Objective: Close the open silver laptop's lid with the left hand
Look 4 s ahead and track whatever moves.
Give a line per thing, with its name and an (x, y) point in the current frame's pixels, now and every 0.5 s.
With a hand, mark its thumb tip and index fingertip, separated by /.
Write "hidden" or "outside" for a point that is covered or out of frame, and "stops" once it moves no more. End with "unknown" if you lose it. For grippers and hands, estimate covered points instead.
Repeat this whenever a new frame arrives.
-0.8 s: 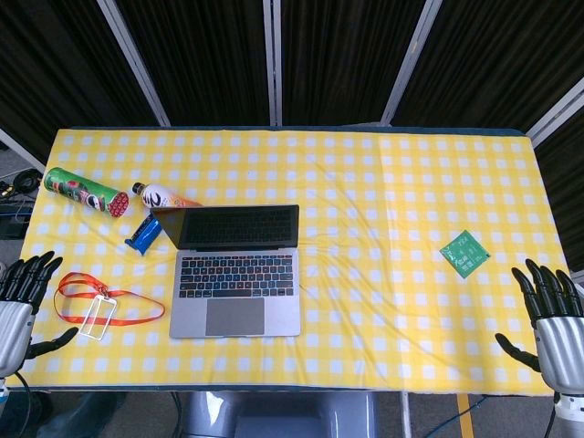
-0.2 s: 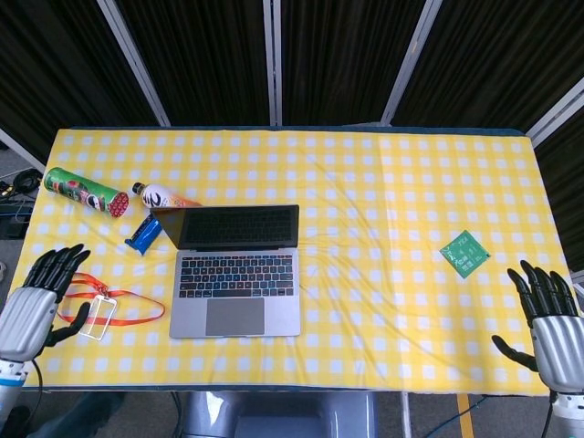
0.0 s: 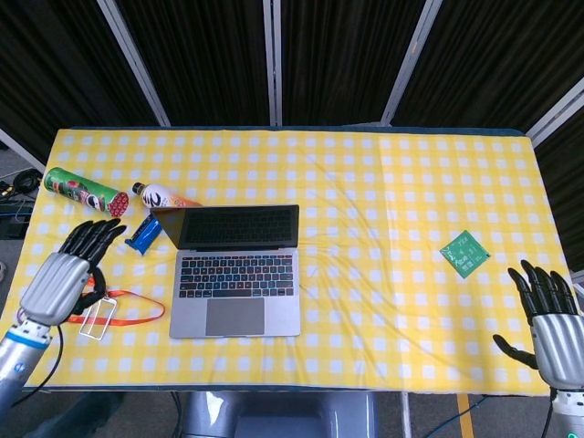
silver laptop: (235, 271) (235, 271) (235, 271) (235, 277) (234, 286) (234, 292) stops
left robot hand: (95, 268)/(125, 227) (166, 214)/(194, 180) (188, 211)/(217, 193) (190, 227)/(220, 212) (192, 264)/(224, 255) (198, 298)/(231, 296) (214, 322)/(242, 326) (216, 326)/(243, 329) (217, 321)/(245, 324)
right robot hand: (495, 336)/(509, 269) (504, 328)/(524, 261) stops

